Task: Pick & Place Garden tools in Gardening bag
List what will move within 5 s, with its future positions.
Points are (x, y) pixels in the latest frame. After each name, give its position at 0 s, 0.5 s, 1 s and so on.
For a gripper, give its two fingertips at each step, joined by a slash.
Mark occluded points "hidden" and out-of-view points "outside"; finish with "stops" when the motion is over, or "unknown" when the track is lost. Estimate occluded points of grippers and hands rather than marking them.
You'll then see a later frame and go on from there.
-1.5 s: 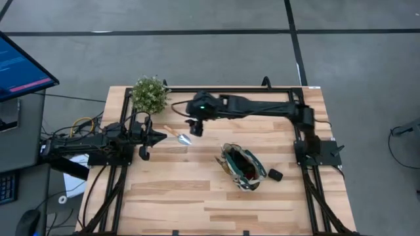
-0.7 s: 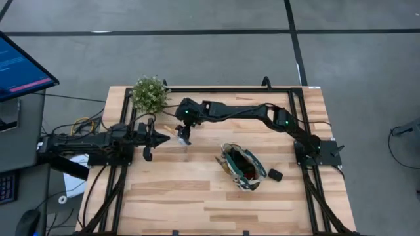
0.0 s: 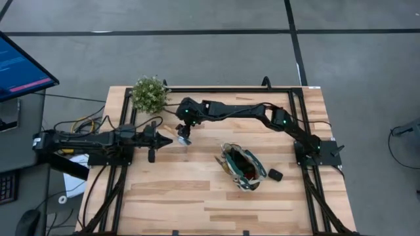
garden trowel with wooden handle: (178, 136) (184, 133) (189, 131) (193, 129) (197, 127) (200, 126) hidden (199, 125) stops
right gripper: (179, 134)/(187, 140) (185, 133)/(192, 138) (191, 132)/(196, 135) (194, 130)/(199, 131) (194, 128)/(199, 126) (195, 128)/(200, 124) (199, 132)/(204, 130) (202, 130)/(210, 130) (203, 127)/(212, 128) (204, 127)/(213, 129) (201, 124)/(210, 125)

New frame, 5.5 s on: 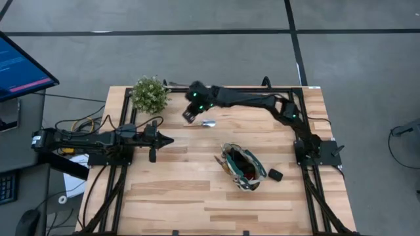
garden trowel with wooden handle: (199, 125) (199, 125) (199, 125) (202, 123) hidden (201, 123) (203, 125) hidden (210, 145) stops
right gripper: (192, 116)/(200, 113) (194, 127)/(202, 124) (196, 133)/(204, 130) (195, 130)/(203, 127) (196, 128)/(204, 125) (196, 126)/(203, 122) (196, 128)/(202, 124) (203, 142)/(210, 139) (205, 148)/(215, 142) stops

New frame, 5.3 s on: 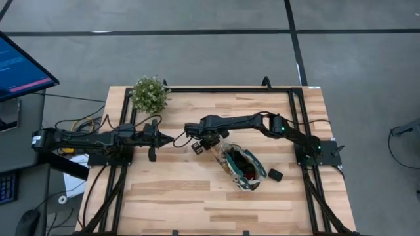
garden trowel with wooden handle: (212, 147) (209, 129) (218, 107) (251, 121) (272, 138) (268, 155) (264, 155) (251, 159) (237, 162) (224, 165) (211, 174)
green and cream gardening bag: (243, 167) (243, 167) (243, 167) (243, 167) (243, 167) (243, 167) (242, 167) (233, 173) (223, 179) (214, 186) (214, 186)
right gripper: (207, 149)/(216, 144) (209, 134)/(212, 131) (219, 117)/(221, 115) (250, 131)/(251, 129) (270, 147)/(270, 146) (266, 162)/(266, 161) (262, 161)/(262, 160) (250, 164)/(250, 162) (237, 167)/(238, 165) (225, 169)/(226, 167) (214, 176)/(215, 174)

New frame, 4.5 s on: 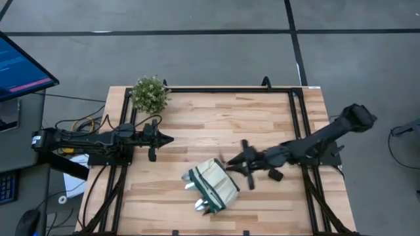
garden trowel with wooden handle: (224, 165) (211, 174) (199, 183) (194, 187) (196, 190) (200, 183) (206, 171) (224, 161) (240, 160) (248, 168) (246, 184)
green and cream gardening bag: (214, 186) (214, 186) (214, 186) (214, 186) (214, 186) (219, 183) (227, 177) (235, 176) (243, 181) (246, 189) (248, 201)
right gripper: (225, 169)/(226, 167) (214, 176)/(215, 174) (203, 183)/(203, 181) (199, 187)/(199, 185) (200, 189)/(200, 187) (206, 183)/(205, 181) (214, 170)/(213, 168) (228, 164)/(229, 162) (240, 166)/(241, 164) (247, 175)/(248, 173) (249, 190)/(250, 188)

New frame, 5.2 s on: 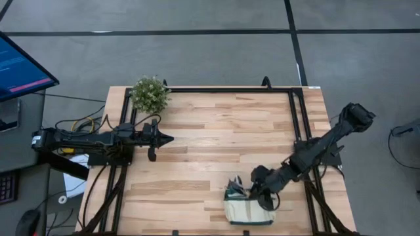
left gripper: (175, 139)/(175, 138) (175, 139)/(175, 138) (174, 138)/(174, 137) (173, 133)/(173, 132) (179, 126)/(178, 124) (208, 143)/(209, 142) (220, 158)/(221, 156) (230, 172)/(232, 170) (228, 181)/(231, 178) (224, 189)/(229, 183) (226, 191)/(233, 184)

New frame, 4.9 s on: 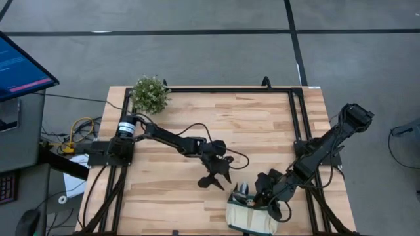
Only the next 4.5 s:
garden trowel with wooden handle: (247, 198) (247, 198) (247, 198) (248, 198) (248, 200) (247, 198) (246, 188) (244, 181) (243, 176) (247, 168)
green and cream gardening bag: (252, 214) (252, 215) (253, 216) (253, 216) (252, 215) (250, 207) (247, 195) (240, 187) (236, 184) (238, 178)
left gripper: (224, 190)/(231, 184) (230, 194)/(237, 189) (229, 198)/(237, 192) (232, 199)/(238, 194) (237, 197)/(239, 194) (245, 188)/(246, 186) (246, 178)/(247, 176) (239, 175)/(240, 173) (233, 177)/(233, 175) (230, 176)/(230, 173)
right gripper: (253, 203)/(254, 201) (254, 203)/(254, 202) (254, 204)/(255, 202) (254, 204)/(255, 202) (254, 204)/(254, 202) (251, 202)/(251, 200) (245, 192)/(245, 190) (240, 181)/(240, 179) stops

